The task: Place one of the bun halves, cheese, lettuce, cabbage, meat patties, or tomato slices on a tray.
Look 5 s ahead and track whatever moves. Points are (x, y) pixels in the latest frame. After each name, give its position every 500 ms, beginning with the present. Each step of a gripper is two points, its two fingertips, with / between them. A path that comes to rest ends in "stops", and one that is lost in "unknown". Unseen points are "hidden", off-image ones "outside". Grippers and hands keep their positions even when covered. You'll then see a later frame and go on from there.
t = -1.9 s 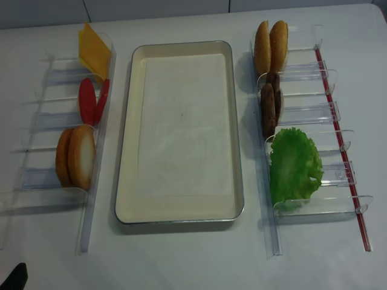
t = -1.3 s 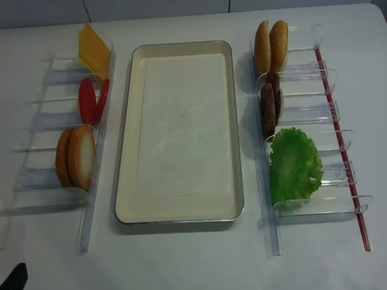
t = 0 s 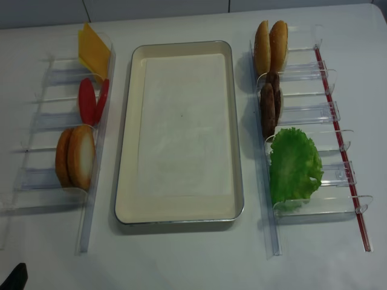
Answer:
black robot gripper: (25, 264)/(21, 263) (33, 261)/(13, 257) (41, 258)/(5, 252) (54, 233)/(19, 229) (75, 192)/(47, 198) (87, 160)/(56, 165) (92, 149)/(61, 153) (94, 146)/(63, 150) (94, 146)/(63, 149) (93, 148)/(62, 150) (94, 149)/(64, 150)

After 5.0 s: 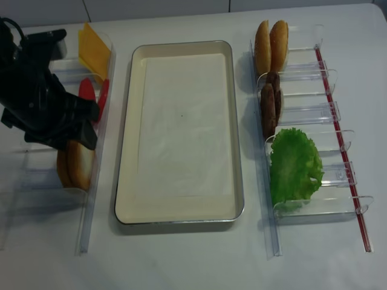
bun half with pale cut face: (81, 157) (82, 157) (82, 157) (83, 157) (83, 157) (83, 157) (82, 154) (83, 144) (103, 129) (150, 123) (174, 127)
brown bun half: (69, 158) (69, 158) (69, 158) (69, 158) (68, 158) (68, 158) (70, 158) (77, 158) stops
black robot gripper: (94, 149)/(64, 150) (94, 144)/(64, 146) (95, 142)/(65, 144) (97, 144)/(67, 147) (97, 150)/(68, 151) (88, 155)/(69, 154) (83, 152)/(68, 151) (80, 142)/(67, 141) (99, 128)/(85, 129) (144, 119)/(133, 124) (167, 122)/(156, 128)

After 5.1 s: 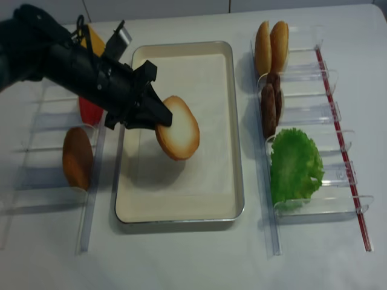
bun half with pale cut face: (177, 128) (190, 144) (187, 153) (187, 157) (184, 162) stops
black robot gripper: (170, 123)/(159, 129) (183, 139)/(172, 144) (180, 147)/(169, 152) (180, 152)/(168, 156) (177, 150)/(157, 156) (163, 137)/(139, 142) (135, 130)/(110, 128) (88, 154)/(67, 158) (40, 190)/(29, 226) (29, 248)/(9, 257) (32, 276)/(6, 263)

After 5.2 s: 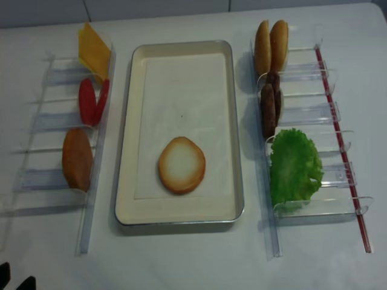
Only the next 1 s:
black robot gripper: (33, 278)/(7, 263) (30, 274)/(4, 261) (20, 265)/(16, 264)

